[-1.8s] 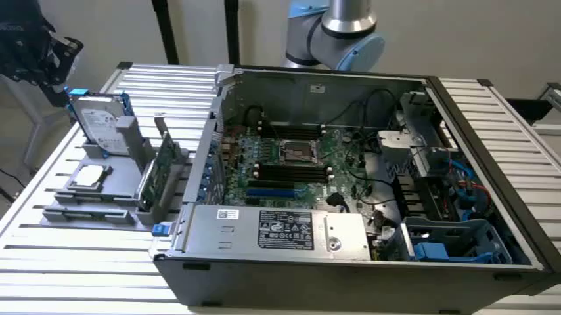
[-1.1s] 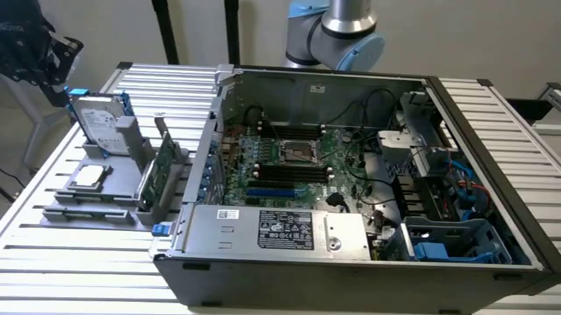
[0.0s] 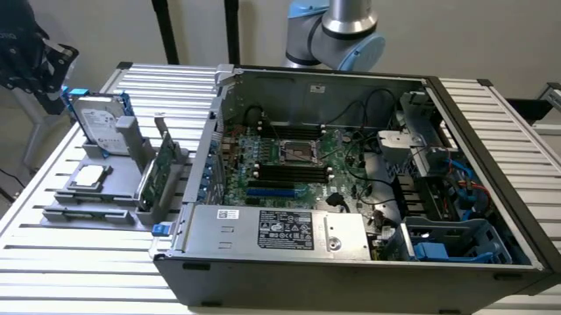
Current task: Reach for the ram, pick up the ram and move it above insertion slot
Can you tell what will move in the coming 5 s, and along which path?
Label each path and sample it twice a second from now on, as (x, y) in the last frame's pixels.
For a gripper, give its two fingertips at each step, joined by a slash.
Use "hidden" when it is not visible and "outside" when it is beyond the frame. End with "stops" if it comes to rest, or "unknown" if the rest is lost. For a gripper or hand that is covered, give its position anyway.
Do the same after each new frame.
gripper: (61, 108)/(61, 108) (55, 121)/(55, 121) (53, 133)/(53, 133) (54, 137)/(54, 137) (54, 139)/(53, 139) (54, 141)/(54, 141) (55, 142)/(54, 142) (55, 143)/(54, 143) stops

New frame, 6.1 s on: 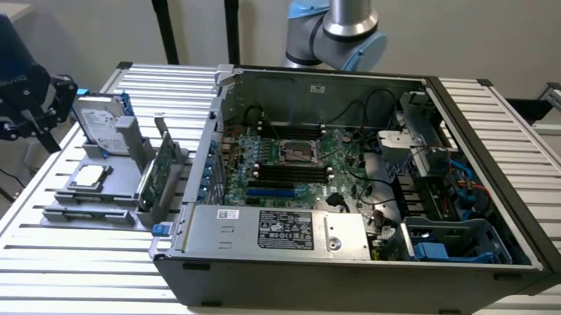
gripper: (56, 149)/(55, 149) (56, 150)/(55, 150) (56, 151)/(56, 151) (56, 152)/(56, 153) (56, 153)/(56, 154) (56, 154)/(56, 155) (57, 155)/(56, 156) (57, 156)/(57, 157) (58, 157)/(58, 158) (58, 158)/(58, 158) (62, 153)/(55, 163)

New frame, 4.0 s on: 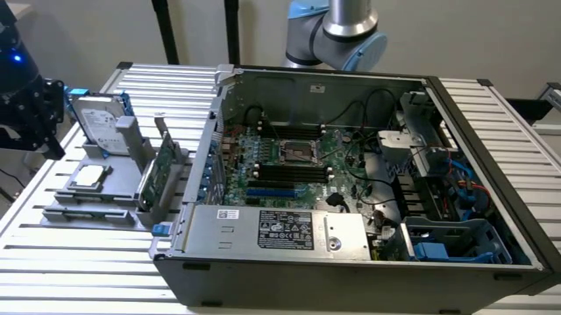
gripper: (58, 157)/(58, 158) (58, 158)/(58, 158) (62, 153)/(55, 163) (66, 154)/(56, 168) (69, 159)/(59, 173) (72, 163)/(62, 177) (74, 167)/(64, 181) (75, 171)/(66, 185) (77, 175)/(67, 189) (78, 179)/(69, 193) (80, 183)/(71, 197)

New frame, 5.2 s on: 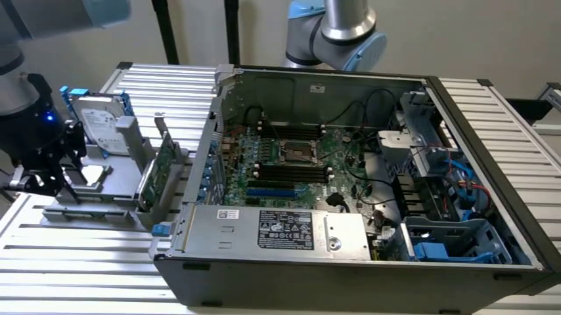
gripper: (81, 185)/(72, 199) (82, 188)/(73, 202) (84, 192)/(75, 206) (86, 196)/(77, 209) (87, 200)/(79, 213) (89, 203)/(81, 217) (91, 204)/(83, 218) (92, 204)/(84, 218) stops

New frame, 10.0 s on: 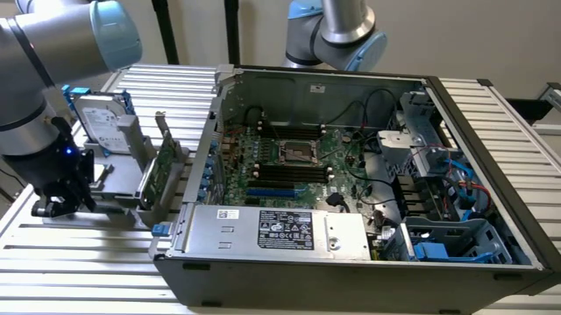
green RAM stick: (84, 208) (81, 201) (77, 193) (75, 185) (79, 176) (83, 167) (87, 157) (92, 148) (105, 142) (117, 136) (131, 131)
gripper: (89, 210)/(88, 212) (84, 204)/(83, 206) (80, 196)/(79, 198) (80, 188)/(79, 190) (86, 179)/(84, 181) (89, 170)/(88, 172) (91, 159)/(90, 161) (100, 150)/(99, 152) (113, 143)/(112, 145) (127, 137)/(126, 139) (142, 133)/(142, 135)

